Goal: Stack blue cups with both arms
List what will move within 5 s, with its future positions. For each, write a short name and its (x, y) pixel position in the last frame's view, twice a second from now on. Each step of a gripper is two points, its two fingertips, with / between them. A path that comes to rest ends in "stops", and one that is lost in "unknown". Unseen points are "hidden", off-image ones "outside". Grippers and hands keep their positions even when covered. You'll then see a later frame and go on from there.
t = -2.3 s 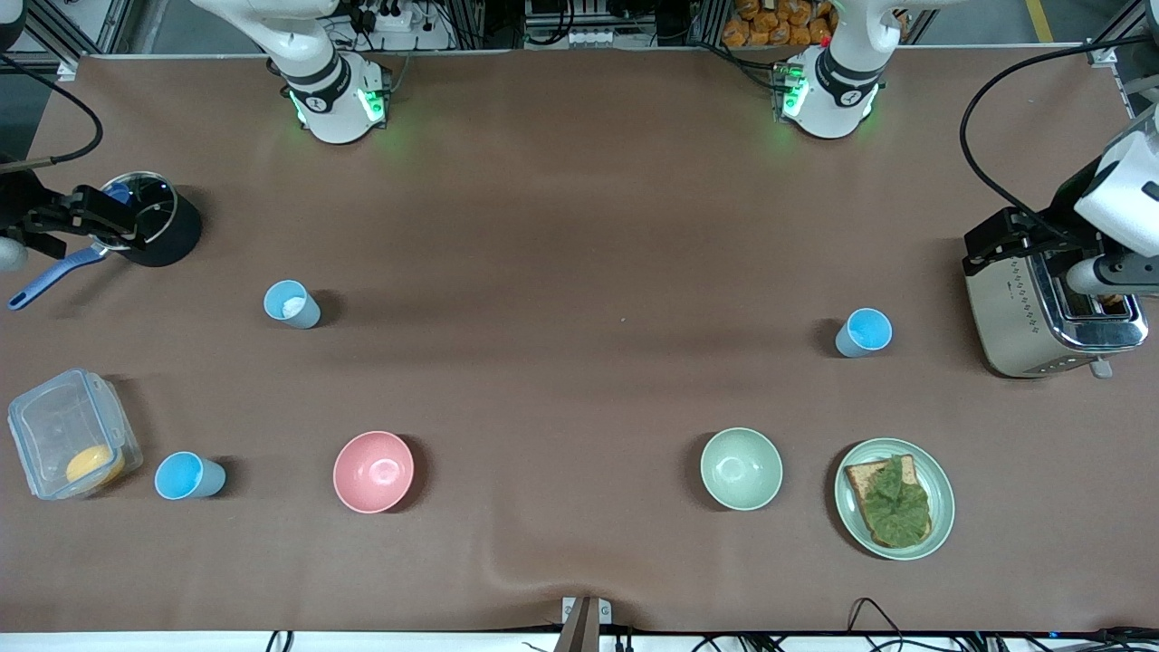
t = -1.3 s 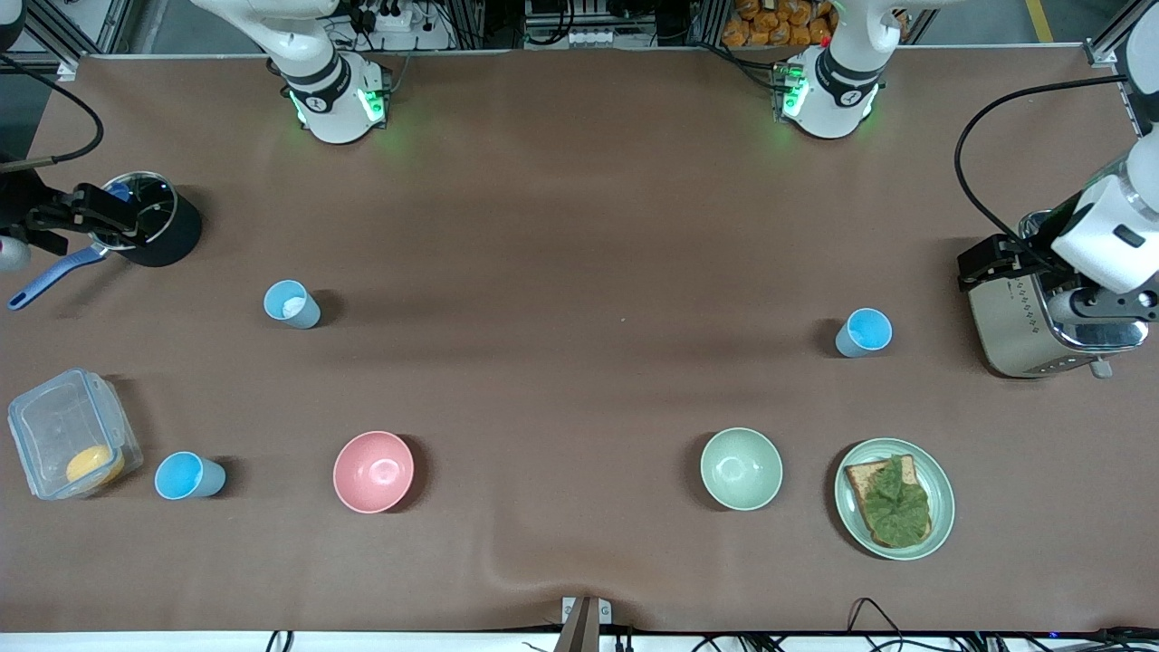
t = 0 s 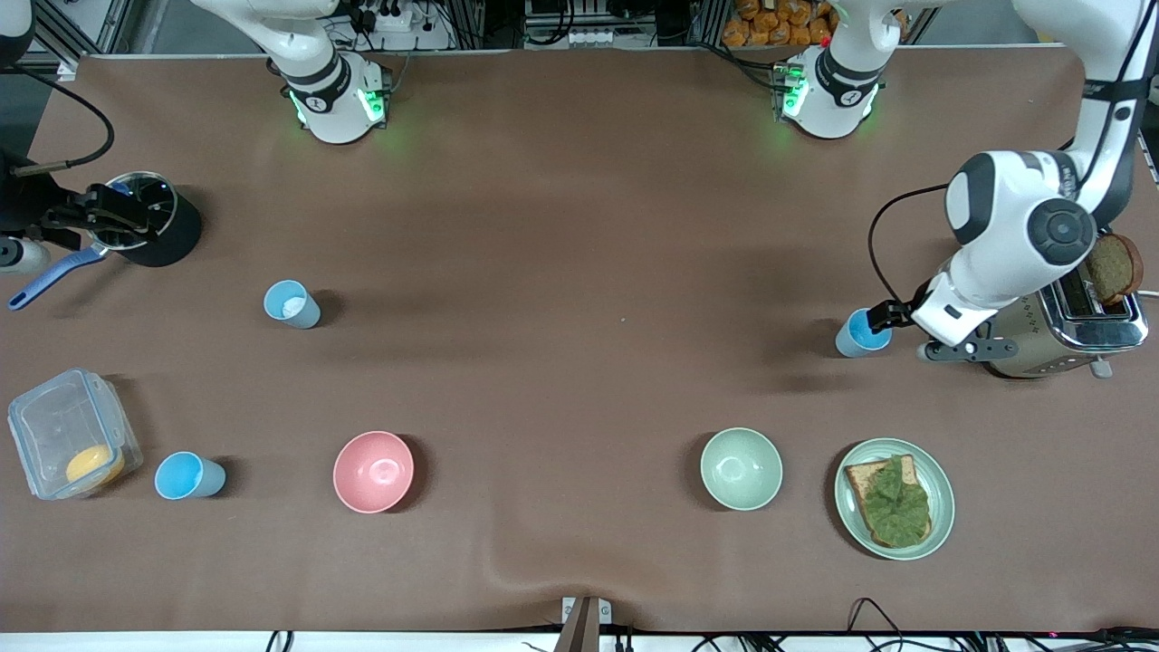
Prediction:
robot's left gripper: (876, 330)/(928, 328) (872, 336)/(921, 332) (866, 333)/(913, 329) (867, 331)/(904, 328) (871, 331)/(890, 329) (877, 331)/(880, 331) stops
robot's right gripper: (82, 243)/(153, 236) (95, 245)/(164, 238) (96, 244)/(165, 237) (97, 244)/(166, 237) (102, 246)/(170, 239) (102, 246)/(170, 239) (103, 248)/(170, 241) (131, 261)/(193, 256) (191, 286)/(244, 283) (204, 296)/(253, 291) (221, 301)/(267, 297)

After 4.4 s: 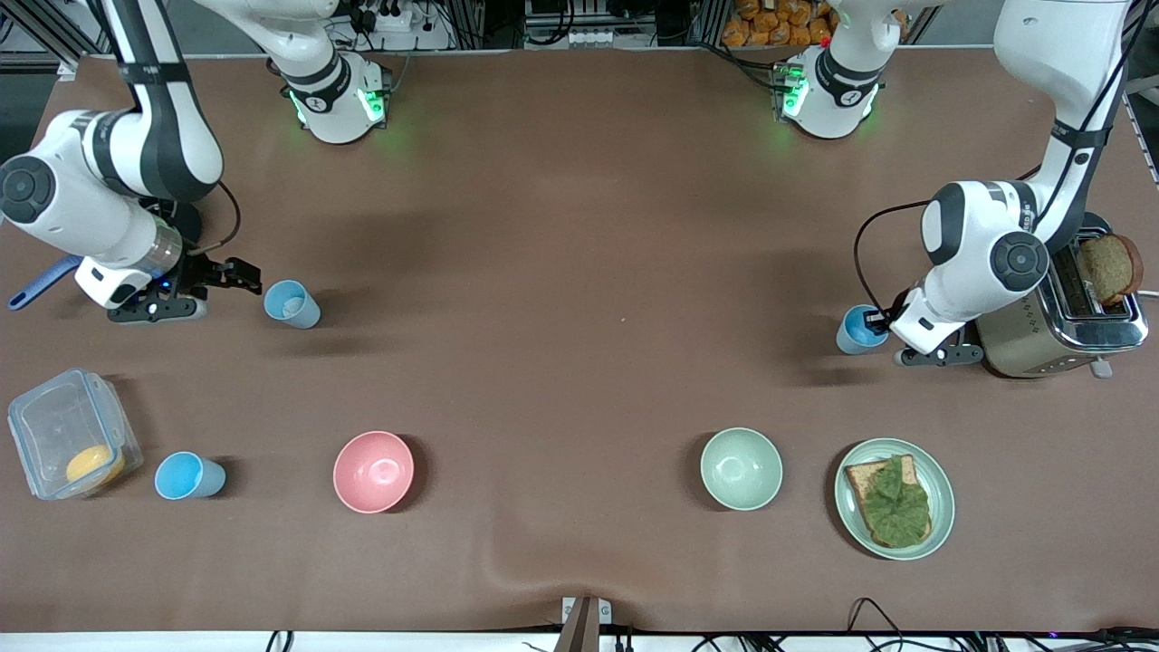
pale blue cup: (292, 304) (292, 304) (292, 304) (293, 304) (313, 306) (382, 302) (493, 284) (545, 279) stops
bright blue cup: (862, 328) (861, 329) (859, 331) (858, 331) (858, 331) (859, 332) (860, 334) (859, 332) (851, 330) (838, 326) (824, 318)
robot's left gripper: (878, 332)/(880, 331) (874, 334)/(876, 334) (875, 335)/(877, 335) (875, 334)/(877, 334) (875, 334)/(877, 334) (876, 336)/(878, 336) (877, 338)/(879, 338) (876, 335)/(878, 334) (868, 334)/(870, 333) (862, 331)/(864, 331) (846, 323)/(849, 323)
robot's right gripper: (206, 293)/(257, 288) (213, 301)/(260, 295) (232, 305)/(276, 300) (256, 307)/(279, 304) (279, 307)/(280, 307) (351, 310)/(352, 310) (476, 281)/(477, 281) (533, 274)/(534, 274) (529, 280)/(535, 280) (501, 280)/(540, 284) (420, 297)/(474, 307)

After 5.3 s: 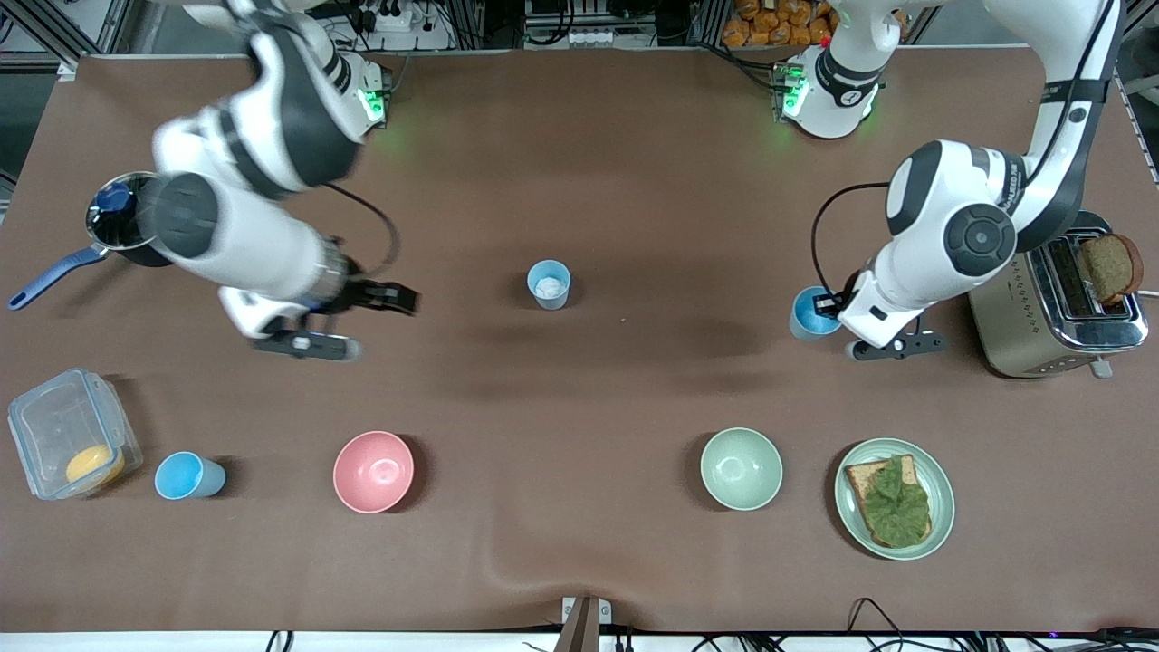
bright blue cup: (815, 313) (754, 294) (665, 268) (572, 253) (547, 265) (548, 274) stops
robot's left gripper: (831, 314)/(833, 313) (785, 298)/(788, 298) (695, 271)/(697, 271) (586, 251)/(588, 251) (562, 253)/(565, 252) (565, 270)/(567, 270) (557, 294)/(584, 289) (702, 327)/(759, 299) (874, 327)/(933, 293) (998, 277)/(1071, 264) (993, 252)/(1071, 248)
robot's right gripper: (350, 301)/(407, 307) (228, 273)/(288, 273) (165, 242)/(229, 238) (132, 233)/(198, 226) (101, 224)/(171, 218) (96, 226)/(167, 219) (93, 221)/(166, 214) (96, 225)/(168, 218) stops

